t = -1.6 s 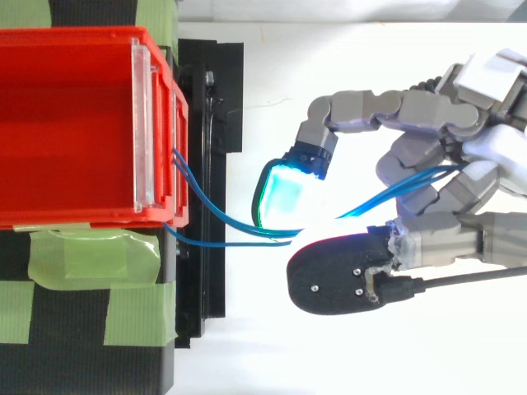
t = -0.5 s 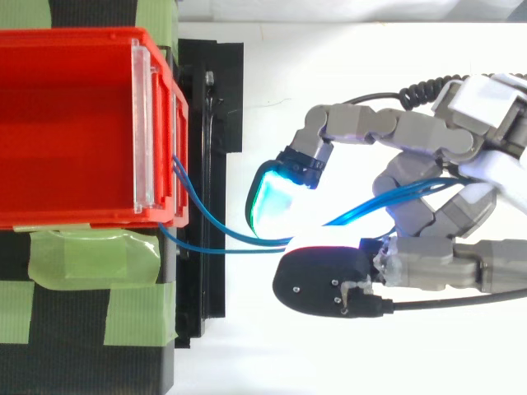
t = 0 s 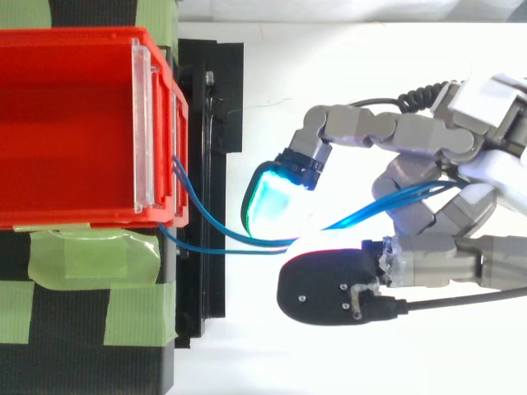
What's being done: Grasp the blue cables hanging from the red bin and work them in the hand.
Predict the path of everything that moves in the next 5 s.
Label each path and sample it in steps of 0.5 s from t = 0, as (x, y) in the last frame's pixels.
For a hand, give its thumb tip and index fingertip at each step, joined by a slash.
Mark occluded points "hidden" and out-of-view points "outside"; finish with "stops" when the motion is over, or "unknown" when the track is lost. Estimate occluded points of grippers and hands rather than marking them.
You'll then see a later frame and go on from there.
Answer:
blue cables: (296, 239) (297, 250) (298, 253) (298, 237) (298, 243) (298, 258) (298, 273) (297, 261) stops
robot hand: (290, 260)/(267, 235) (292, 271)/(268, 246) (291, 270)/(268, 250) (295, 247)/(264, 238) (290, 256)/(262, 243) (292, 275)/(269, 255) (295, 293)/(278, 268) (287, 270)/(270, 258) (286, 268)/(267, 257) (286, 272)/(265, 259) (287, 276)/(263, 260)

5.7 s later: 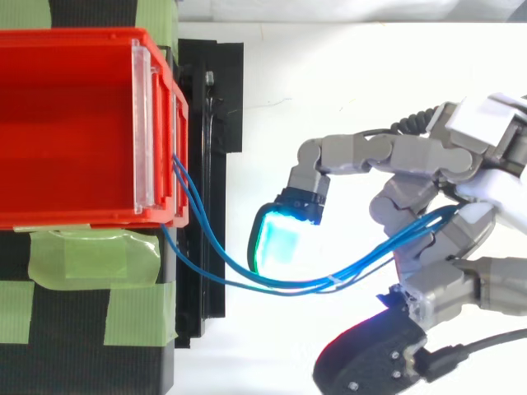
blue cables: (296, 282) (296, 278) (296, 262) (295, 254) (295, 261) (293, 254) (293, 255) (293, 257) (292, 252) (291, 254) (290, 263)
robot hand: (314, 359)/(275, 273) (290, 309)/(272, 272) (287, 283)/(265, 261) (287, 273)/(257, 251) (286, 280)/(255, 259) (284, 266)/(254, 253) (285, 269)/(249, 254) (283, 276)/(241, 249) (284, 265)/(239, 249) (283, 269)/(241, 251) (284, 279)/(244, 261)

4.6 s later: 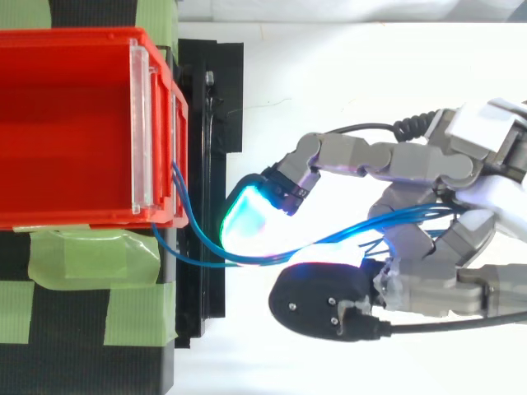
blue cables: (291, 254) (290, 265) (290, 279) (286, 316) (274, 371) (272, 374) (268, 383) (268, 383) (268, 383) (266, 381) (263, 379)
robot hand: (283, 271)/(241, 252) (284, 281)/(245, 263) (287, 312)/(245, 273) (300, 379)/(250, 308) (306, 393)/(255, 370) (291, 393)/(256, 374) (294, 393)/(253, 393) (296, 393)/(263, 393) (296, 393)/(259, 391) (293, 393)/(258, 387) (291, 393)/(258, 383)

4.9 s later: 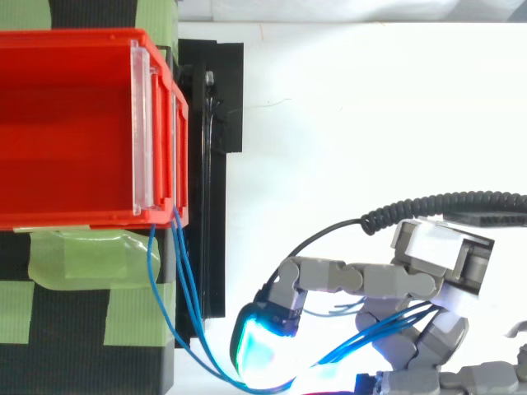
blue cables: (263, 379) (263, 378) (265, 380) (268, 386) (271, 391) (272, 393) (268, 387) stops
robot hand: (291, 393)/(258, 383) (292, 393)/(258, 382) (296, 393)/(268, 384) (303, 393)/(283, 389) (310, 393)/(298, 393) (317, 393)/(299, 393) (296, 393)/(287, 393) (303, 393)/(287, 393) (308, 393)/(291, 393) (310, 393)/(294, 393) (301, 393)/(286, 393)

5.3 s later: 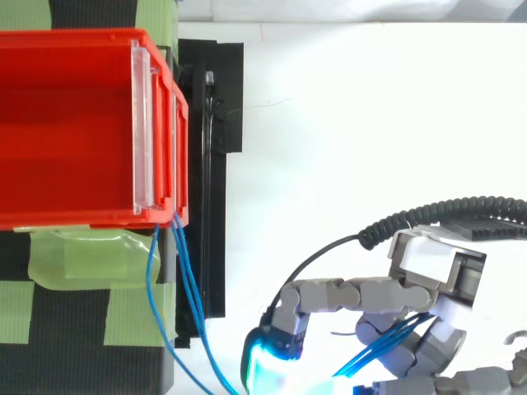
blue cables: (263, 388) (263, 389) (263, 389) (263, 388) (260, 387) (256, 388) (254, 387) (255, 389) (254, 385) (253, 377) (250, 367)
robot hand: (290, 393)/(271, 393) (291, 393)/(272, 393) (292, 393)/(273, 393) (291, 393)/(271, 393) (289, 393)/(263, 393) (288, 393)/(252, 393) (287, 393)/(244, 393) (300, 393)/(246, 393) (293, 393)/(249, 391) (287, 393)/(245, 382) (285, 390)/(233, 371)

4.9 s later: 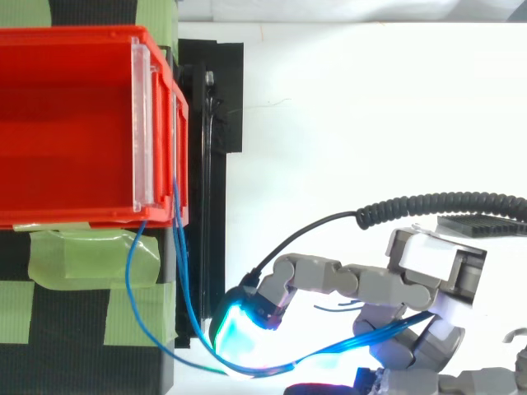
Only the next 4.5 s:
blue cables: (250, 366) (250, 369) (254, 381) (254, 376) (256, 348) (262, 319) (259, 310) (268, 305) stops
robot hand: (285, 390)/(236, 370) (287, 388)/(222, 372) (305, 393)/(250, 393) (307, 393)/(264, 390) (295, 379)/(268, 359) (283, 344)/(263, 307) (272, 332)/(248, 295) (282, 333)/(255, 291) (275, 337)/(252, 293) (268, 342)/(249, 295)

